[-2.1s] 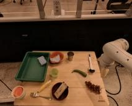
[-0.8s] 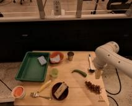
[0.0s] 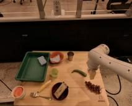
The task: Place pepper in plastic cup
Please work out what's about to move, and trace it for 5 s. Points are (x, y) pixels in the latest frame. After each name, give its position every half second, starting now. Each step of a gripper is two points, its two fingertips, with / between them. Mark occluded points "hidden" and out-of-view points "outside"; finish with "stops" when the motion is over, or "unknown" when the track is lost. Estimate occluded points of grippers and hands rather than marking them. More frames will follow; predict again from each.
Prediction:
robot gripper: (92, 79)/(91, 71) (89, 80)/(89, 71) (87, 80)/(87, 71) (86, 81)/(86, 72) (85, 81)/(85, 71) (84, 81)/(84, 71) (84, 80)/(84, 71) (84, 80)/(84, 71) (83, 79)/(84, 71) (83, 78)/(84, 71) (83, 77)/(84, 71)

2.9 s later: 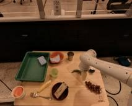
robot gripper: (84, 81)/(84, 71) (84, 80)/(84, 71) (83, 79)/(84, 71) (83, 78)/(84, 71) (83, 77)/(84, 71) (83, 76)/(84, 71) (83, 75)/(83, 71) (83, 75)/(83, 71) (83, 74)/(83, 71) (83, 73)/(83, 71) (83, 72)/(83, 71)

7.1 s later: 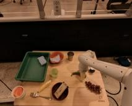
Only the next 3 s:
green chili pepper: (79, 74) (79, 74) (79, 73) (77, 71) (75, 70) (73, 69) (71, 68)
robot gripper: (82, 81)/(82, 72) (82, 77)/(82, 72) (82, 75)/(82, 72) (80, 72)/(80, 70) (78, 71)/(78, 68) (76, 70)/(76, 67) (74, 69)/(74, 66)

